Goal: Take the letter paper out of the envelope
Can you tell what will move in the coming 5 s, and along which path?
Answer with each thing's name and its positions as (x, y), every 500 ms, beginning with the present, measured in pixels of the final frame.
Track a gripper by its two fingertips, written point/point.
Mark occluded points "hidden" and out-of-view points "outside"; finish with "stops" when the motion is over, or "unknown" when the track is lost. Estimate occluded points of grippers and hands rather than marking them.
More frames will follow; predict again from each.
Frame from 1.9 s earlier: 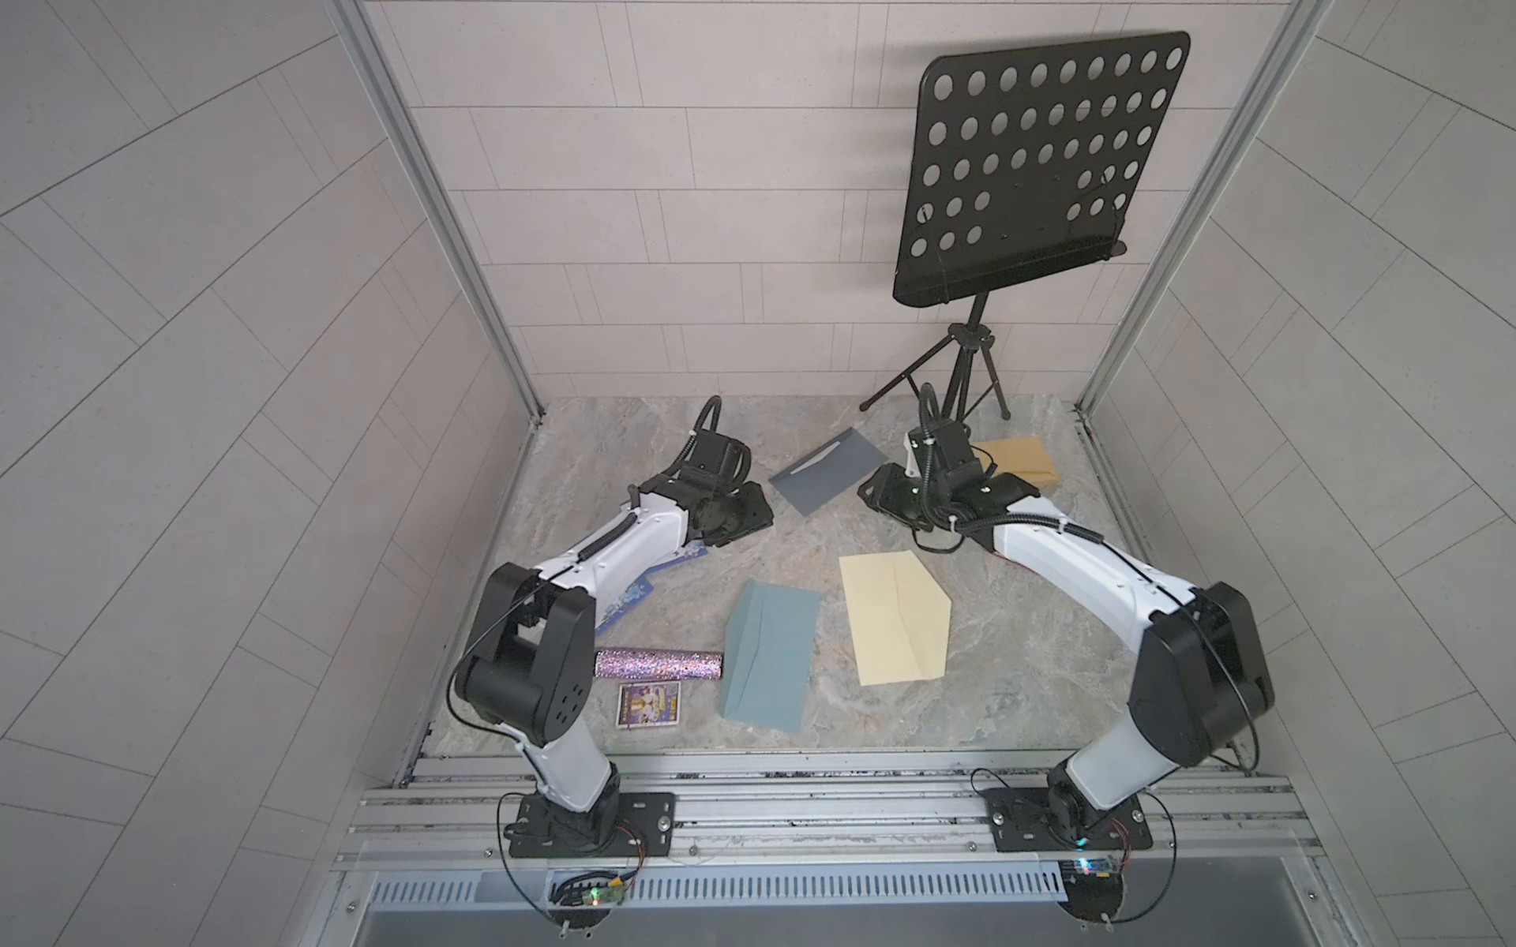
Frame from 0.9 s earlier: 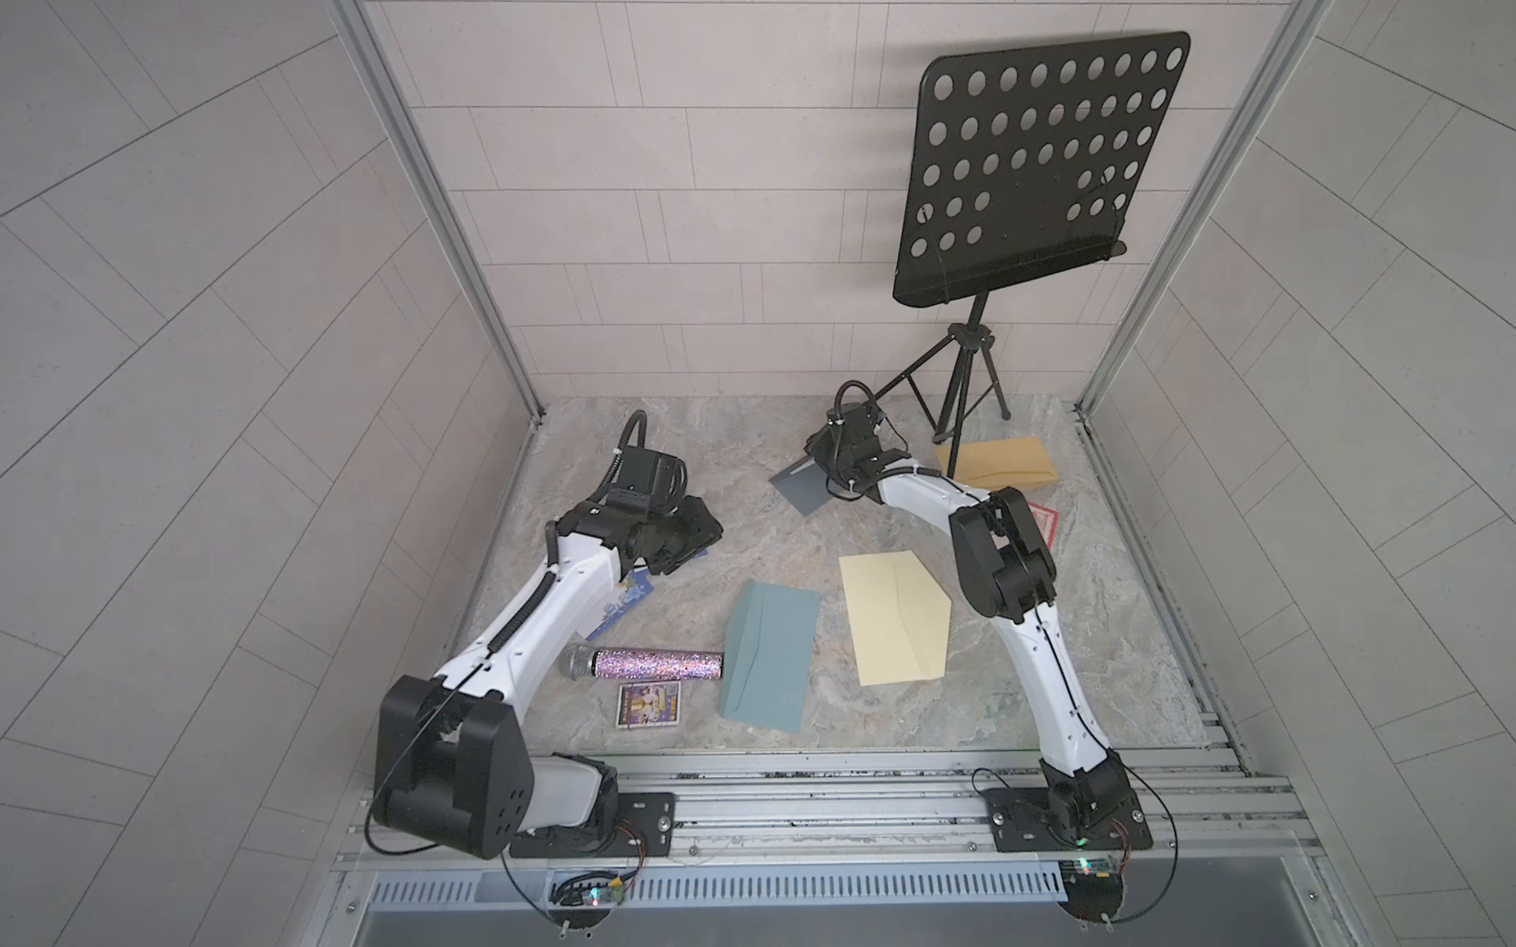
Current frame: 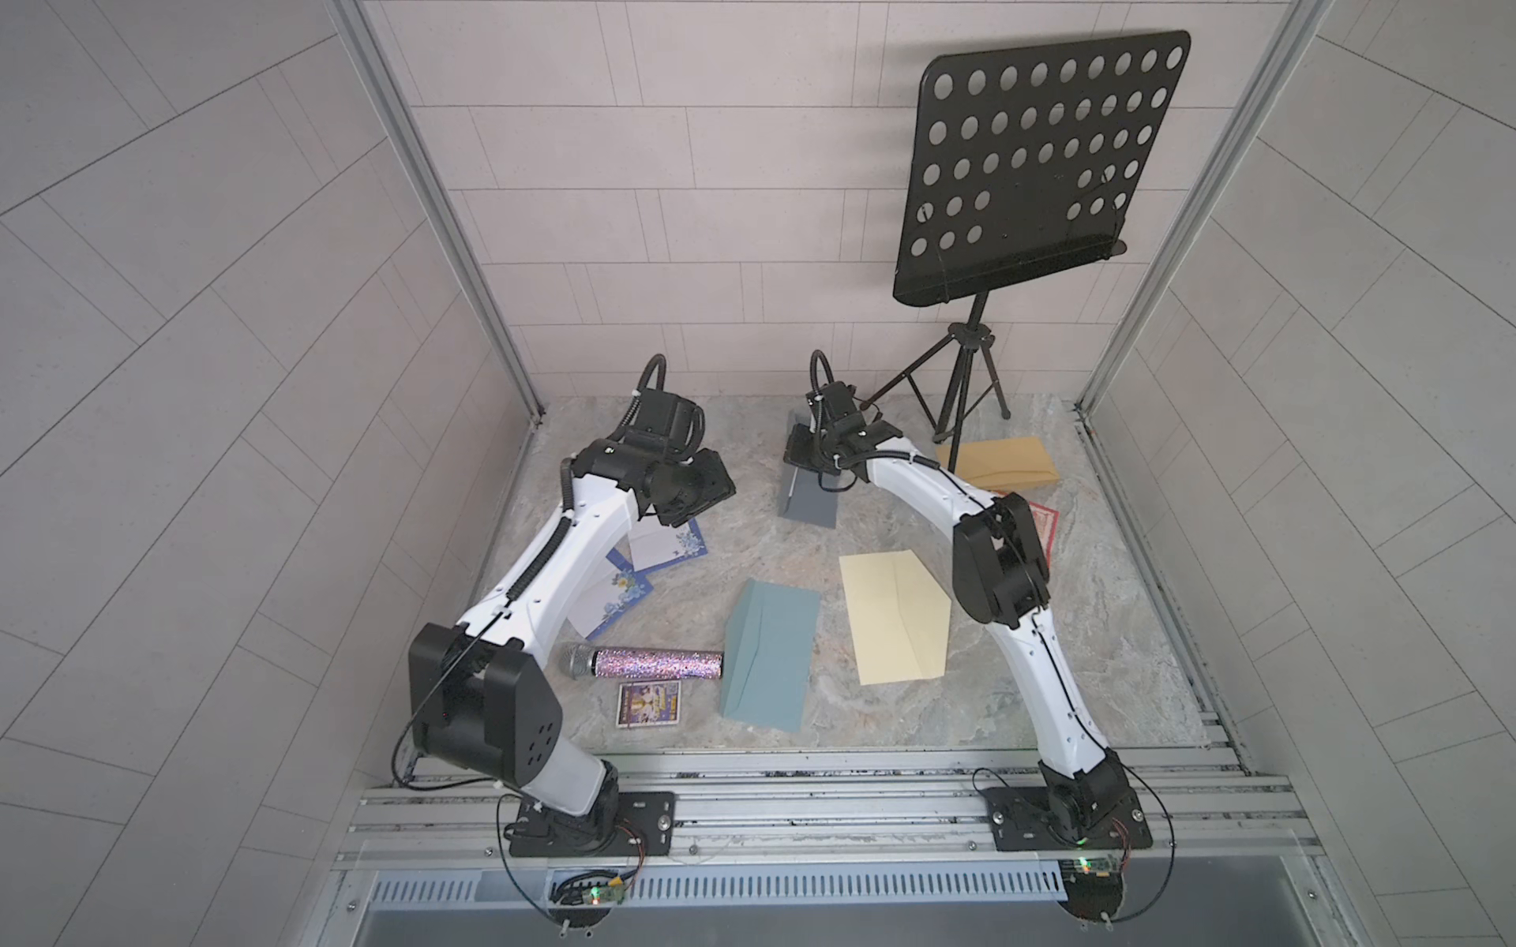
dark grey envelope: (810, 473) (818, 487) (814, 503) (808, 518) (808, 518) (805, 516) (812, 504) (807, 504) stops
beige letter paper: (808, 476) (818, 486) hidden hidden hidden hidden (812, 504) stops
left gripper: (720, 502)/(734, 485) (730, 466)/(748, 446) (746, 489)/(765, 459) (763, 526)/(782, 485) (772, 511)/(775, 495) (770, 505)/(772, 499) (770, 485)/(772, 481) stops
right gripper: (793, 457)/(793, 450) (811, 485)/(807, 477) (821, 518)/(820, 511) (829, 554)/(831, 547) (827, 556)/(829, 549) (827, 556)/(829, 547) (850, 540)/(850, 526) (830, 547)/(836, 532) (815, 548)/(826, 531) (809, 539)/(820, 524) (799, 533)/(811, 520)

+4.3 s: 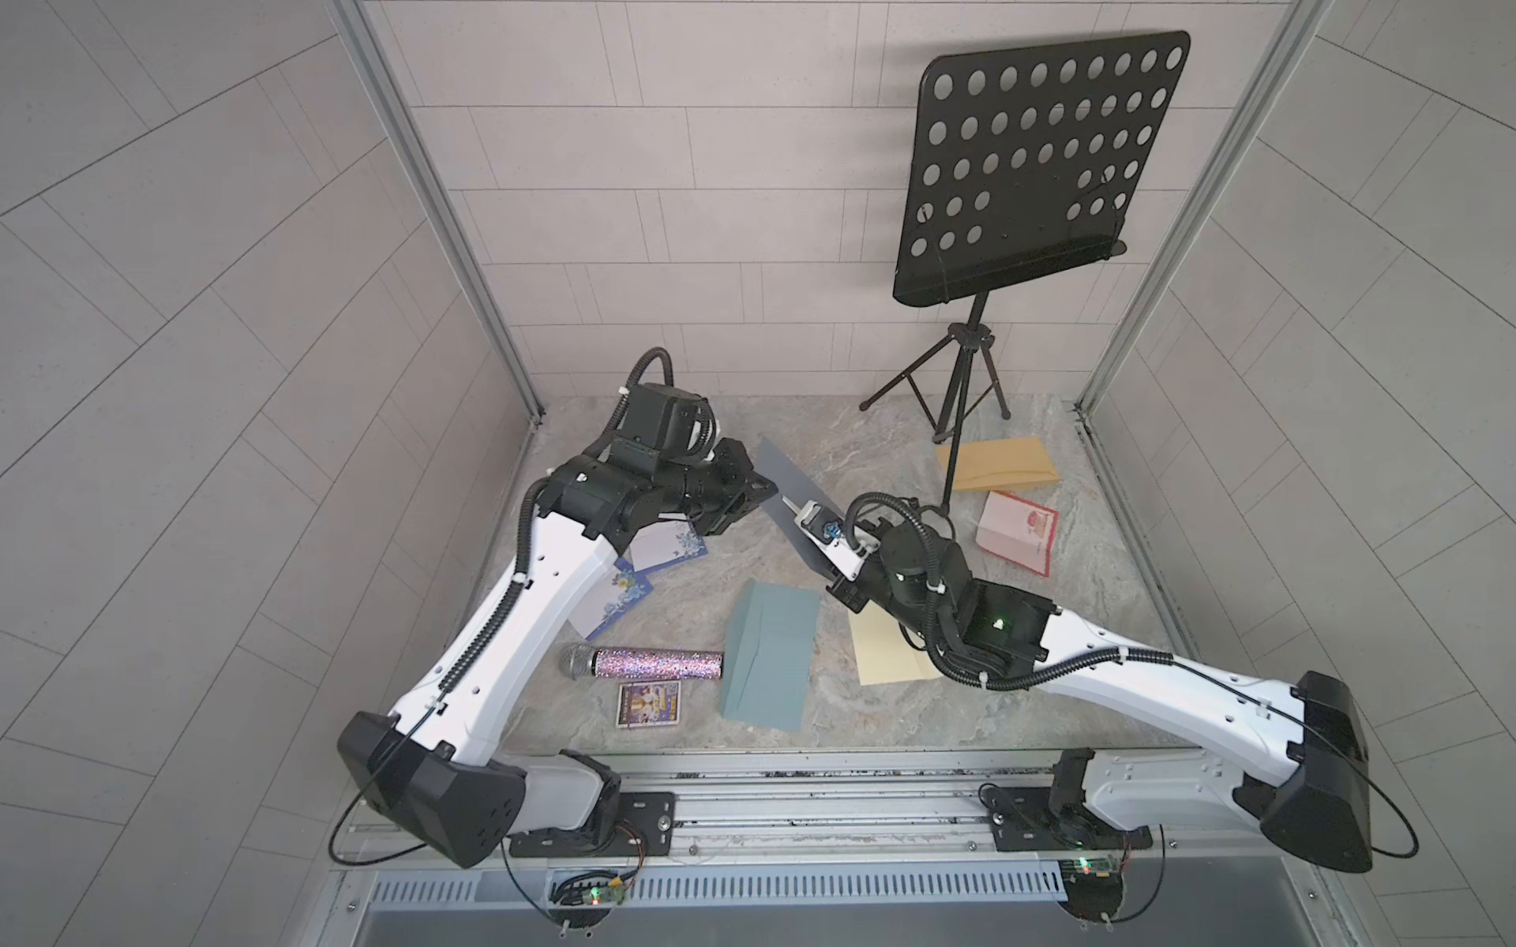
dark grey envelope: (801, 504) (799, 503) (798, 501) (798, 499) (796, 500) (798, 508) (802, 516) (808, 509) (803, 482) (782, 462) (777, 470)
beige letter paper: (803, 507) (802, 505) (800, 504) (798, 504) (798, 505) (803, 512) (813, 520) (859, 501) (907, 481) (920, 487) (915, 497)
left gripper: (775, 490)/(777, 485) (775, 490)/(777, 485) (775, 490)/(777, 485) (775, 488)/(777, 483) (775, 490)/(777, 485) (775, 493)/(777, 489) (773, 496)/(776, 491) (775, 488)/(777, 484) (768, 469)/(771, 465) (747, 459)/(749, 453) (732, 475)/(739, 465)
right gripper: (812, 542)/(824, 526) (803, 535)/(815, 521) (795, 529)/(807, 517) (791, 523)/(802, 514) (792, 519)/(797, 513) (806, 528)/(809, 524) (828, 545)/(831, 540) (876, 521)/(877, 515) (923, 494)/(924, 487) (934, 497)/(936, 490) (928, 504)/(930, 497)

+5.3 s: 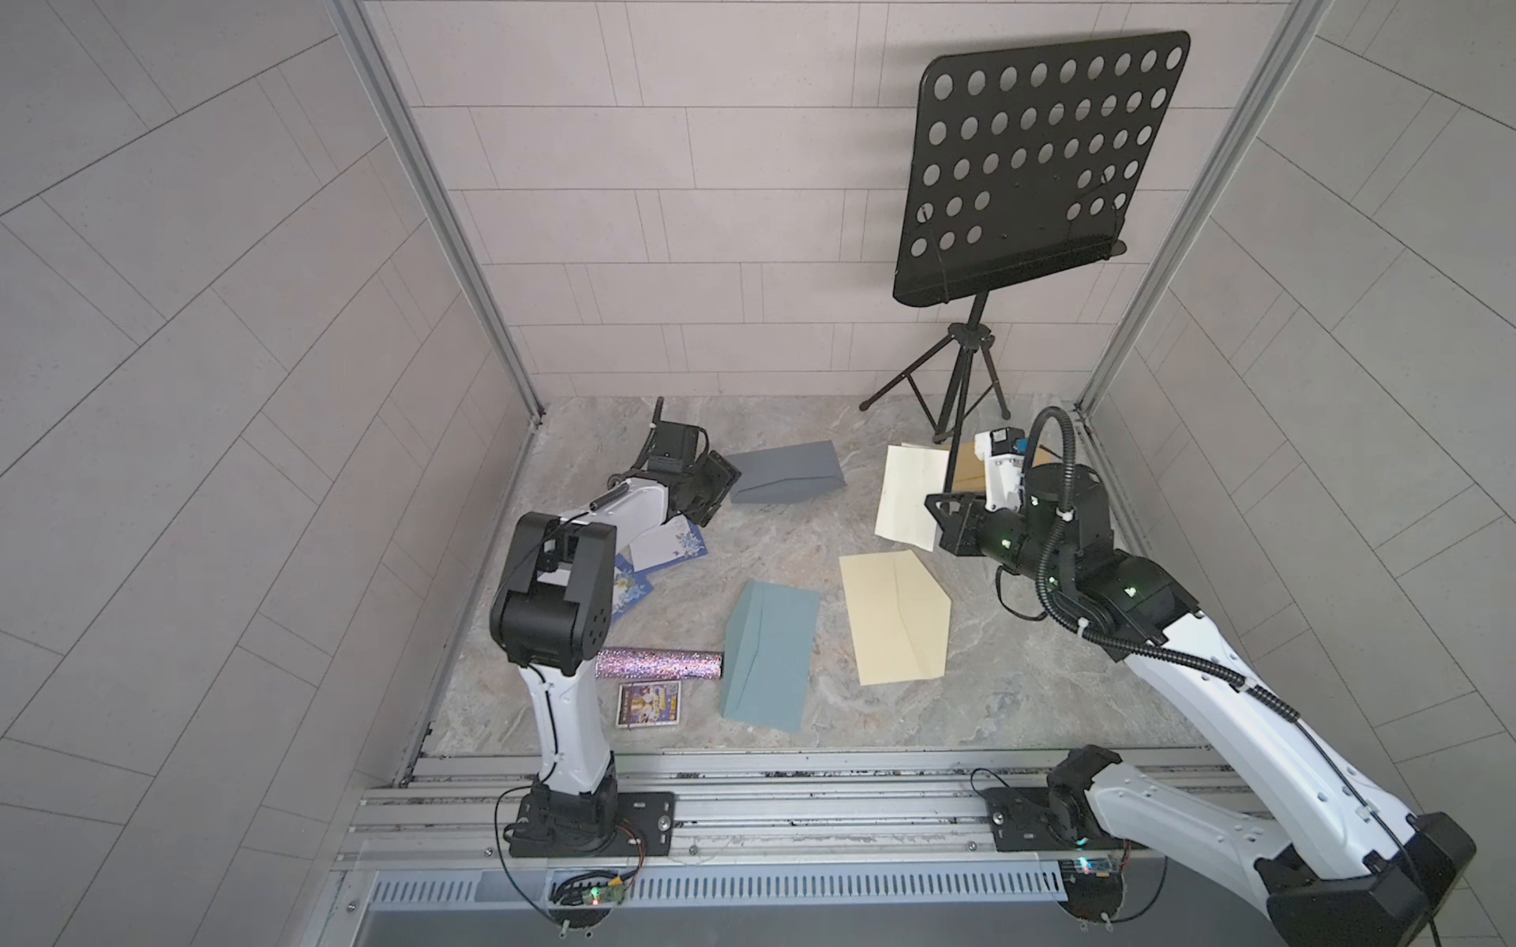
beige letter paper: (912, 497) (910, 447) (890, 422) (875, 417) (871, 420) (866, 422) (859, 423) (850, 421) (848, 426) (817, 419) (821, 441)
left gripper: (730, 485)/(741, 471) (772, 471)/(784, 457) (802, 467)/(812, 450) (808, 470)/(820, 448) (809, 464)/(821, 438) (812, 458)/(823, 431) (823, 458)/(831, 434) (836, 459)/(841, 438) (829, 452)/(834, 445) (810, 421)/(812, 417) (798, 435)/(799, 429)
right gripper: (924, 504)/(926, 497) (924, 452)/(926, 445) (909, 425)/(909, 420) (897, 422)/(897, 415) (894, 424)/(894, 419) (890, 427)/(890, 421) (882, 428)/(883, 421) (872, 426)/(874, 421) (869, 433)/(869, 426) (917, 481)/(900, 447) (863, 514)/(845, 477)

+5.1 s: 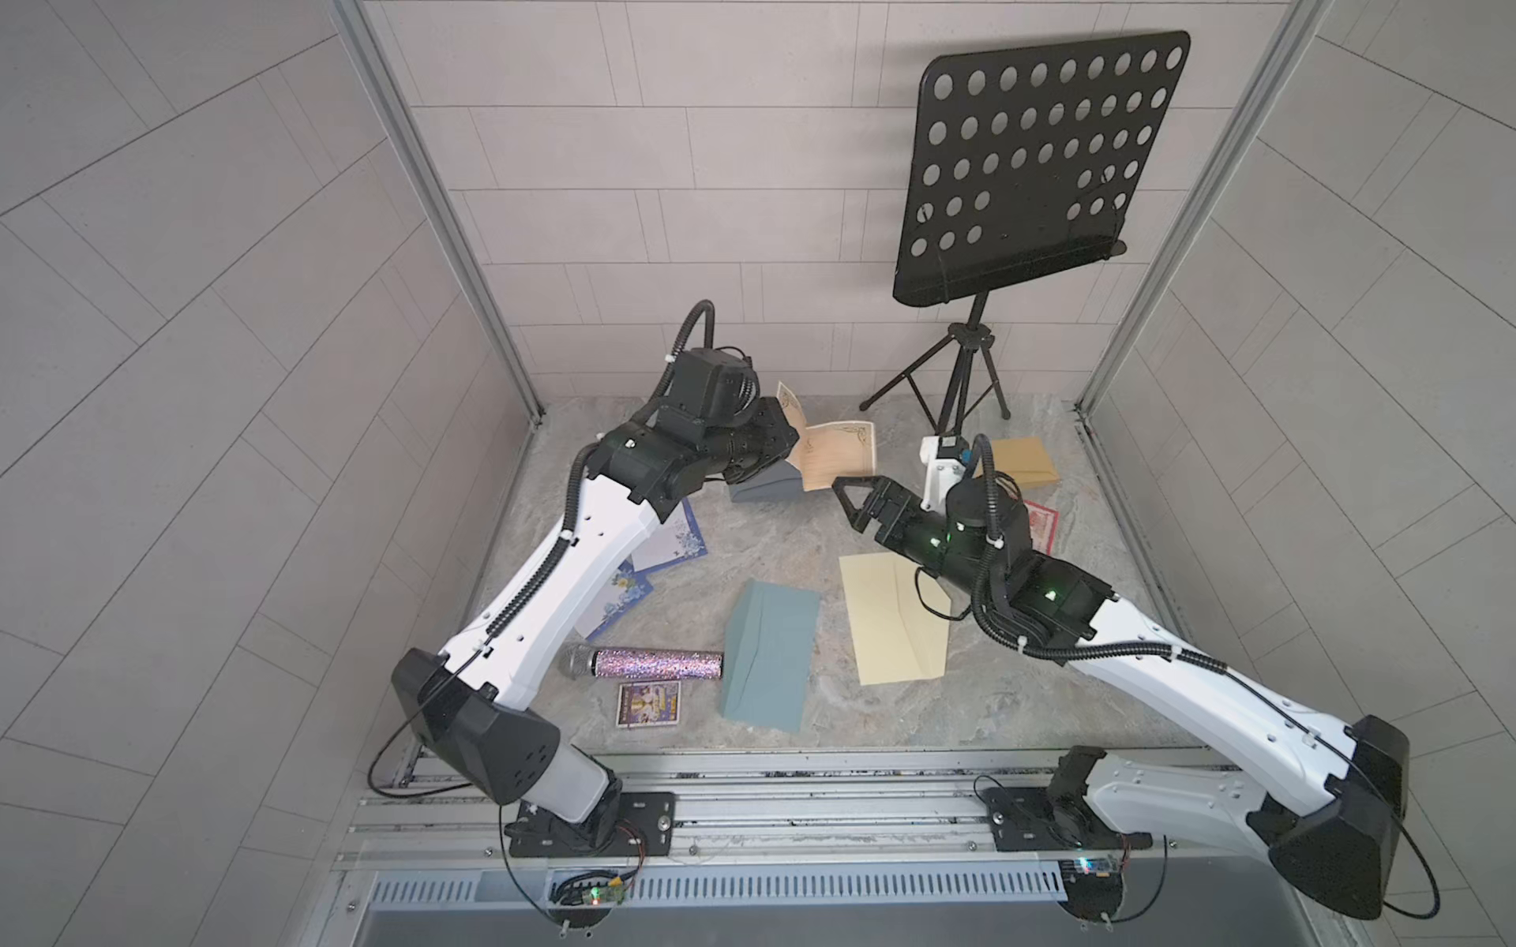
beige letter paper: (822, 445) (833, 415) (849, 426) (857, 431) (884, 436) (904, 461) (907, 526) (938, 561) (976, 592) (1014, 623) (1014, 637)
left gripper: (796, 438)/(796, 431) (802, 411)/(804, 404) (815, 427)/(818, 422) (821, 437)/(823, 430) (810, 446)/(822, 424) (792, 453)/(816, 416) (803, 484)/(826, 458) (815, 516)/(836, 497) (820, 524)/(840, 507) stops
right gripper: (853, 521)/(834, 483) (852, 476)/(841, 452) (847, 452)/(844, 443) (861, 452)/(861, 445) (887, 458)/(890, 450) (913, 482)/(916, 475) (922, 539)/(924, 531) (957, 573)/(959, 566) (987, 594)/(989, 587) (1016, 616)/(1019, 608) (1016, 620)/(1019, 613)

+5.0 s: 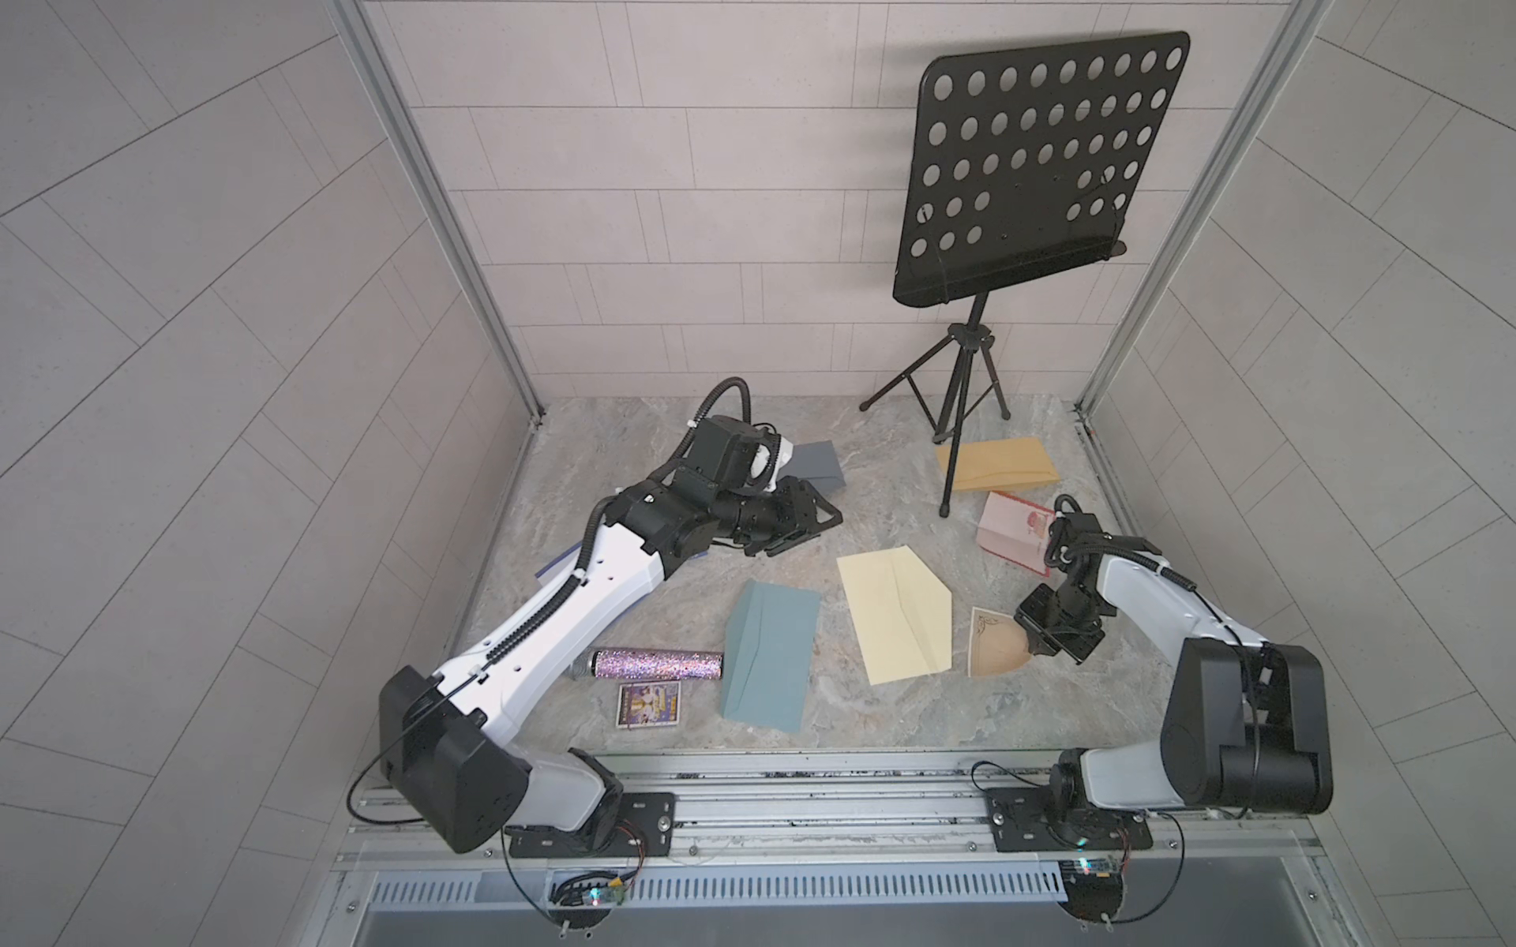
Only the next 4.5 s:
left gripper: (824, 533)/(843, 516) (799, 546)/(817, 525) (773, 558)/(790, 534) (757, 572)/(773, 545) (749, 587)/(764, 556) (735, 589)/(747, 554) (685, 553)/(704, 524) (615, 561)/(655, 549) (574, 586)/(625, 573) (563, 590)/(625, 575)
right gripper: (1016, 620)/(1019, 613) (1013, 620)/(1016, 613) (1010, 620)/(1013, 613) (1021, 616)/(1017, 603) (1041, 608)/(1026, 585) (1059, 574)/(1039, 546) (1045, 504)/(1026, 489) (1003, 541)/(970, 528) (999, 566)/(958, 557) (1010, 571)/(967, 565)

